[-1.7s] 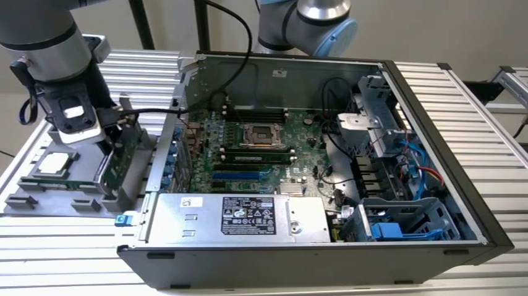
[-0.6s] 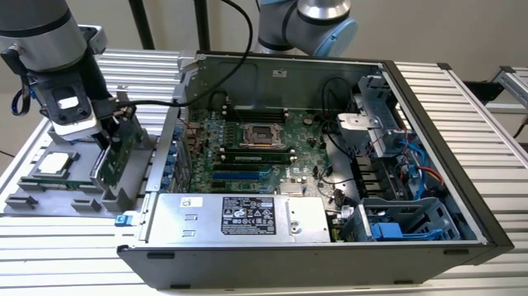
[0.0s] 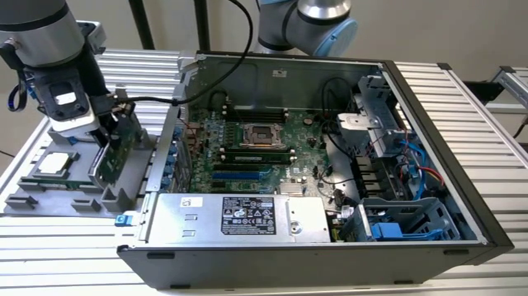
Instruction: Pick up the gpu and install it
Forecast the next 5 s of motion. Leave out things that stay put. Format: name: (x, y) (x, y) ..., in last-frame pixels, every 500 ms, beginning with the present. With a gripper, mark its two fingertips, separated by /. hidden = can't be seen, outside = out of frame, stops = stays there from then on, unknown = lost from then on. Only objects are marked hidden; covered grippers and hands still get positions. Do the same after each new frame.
green graphics card: (114, 148) (113, 146) (113, 145) (111, 143) (111, 142) (110, 141) (110, 140) (109, 139) stops
gripper: (112, 146)/(112, 146) (112, 144)/(112, 144) (111, 142)/(111, 142) (110, 140)/(110, 140) (109, 139)/(109, 139) (108, 138)/(108, 138) (108, 137)/(108, 137) (107, 135)/(107, 135) stops

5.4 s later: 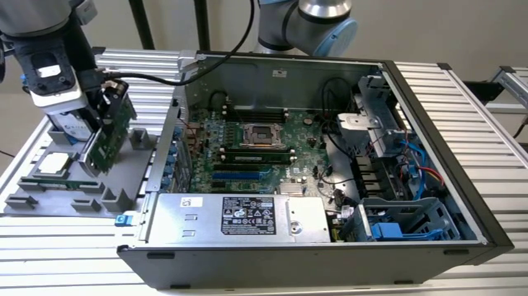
green graphics card: (107, 134) (107, 133) (106, 131) (105, 129) (104, 127) (103, 125) (103, 123) (102, 122) (101, 120) stops
gripper: (105, 132)/(105, 132) (104, 130)/(104, 130) (103, 128)/(103, 128) (102, 126)/(102, 126) (101, 124)/(101, 124) (100, 122)/(100, 122) (99, 120)/(99, 120) (98, 118)/(98, 118) (97, 117)/(97, 117) stops

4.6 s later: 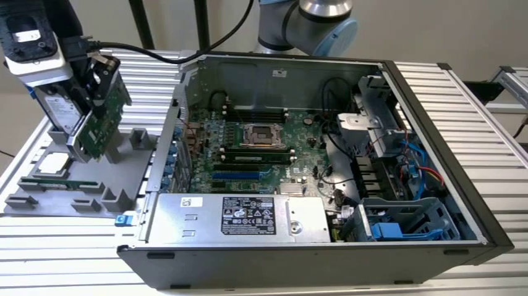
green graphics card: (101, 118) (100, 117) (99, 115) (98, 114) (98, 112) (97, 111) (96, 109) (95, 107) (94, 105) (92, 102) (91, 100)
gripper: (96, 115)/(96, 115) (95, 113)/(95, 113) (94, 111)/(94, 111) (94, 110)/(94, 110) (93, 108)/(93, 108) (92, 107)/(92, 107) (91, 106)/(91, 106) (90, 104)/(90, 104) (89, 101)/(89, 101) (87, 98)/(87, 98) (86, 96)/(86, 96)

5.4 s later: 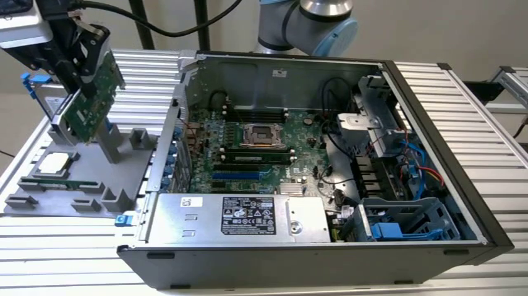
green graphics card: (90, 99) (88, 97) (87, 95) (87, 94) (86, 93) (85, 92) (84, 91) (83, 89) (82, 87) stops
gripper: (85, 94)/(85, 94) (84, 92)/(84, 92) (83, 90)/(83, 90) (82, 89)/(82, 89) (82, 88)/(82, 88) (82, 87)/(82, 87) (81, 86)/(81, 86) (80, 83)/(80, 83) (79, 81)/(79, 81) stops

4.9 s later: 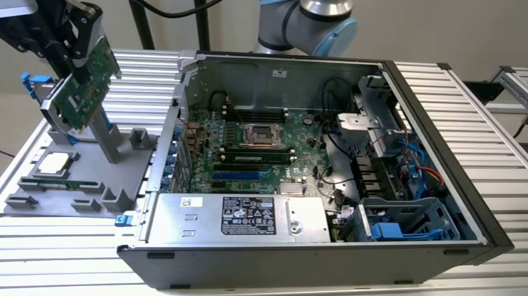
green graphics card: (81, 86) (80, 84) (79, 83) (79, 82) (78, 81) (78, 79) (79, 79) (82, 79) (89, 80) (95, 81) (102, 82)
gripper: (78, 80)/(78, 80) (77, 79)/(77, 79) (77, 78)/(77, 78) (76, 76)/(76, 76) (74, 74)/(74, 74) (74, 73)/(74, 73) (75, 73)/(75, 73) (78, 73)/(78, 73) (83, 73)/(83, 73) (92, 73)/(92, 73) (100, 74)/(100, 74)

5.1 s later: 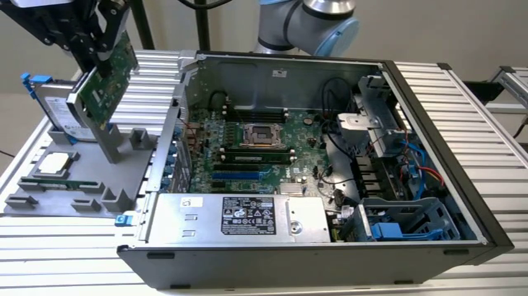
green graphics card: (103, 82) (109, 83) (116, 85) (122, 85) (128, 86) (133, 86) (138, 86) (144, 86) (148, 87) (153, 87) (158, 87)
gripper: (101, 74)/(101, 74) (108, 74)/(108, 74) (115, 74)/(115, 74) (121, 74)/(121, 74) (128, 75)/(128, 75) (133, 75)/(133, 75) (139, 75)/(139, 75) (144, 75)/(144, 75) (149, 75)/(149, 75) (154, 75)/(154, 75) (159, 75)/(159, 75)

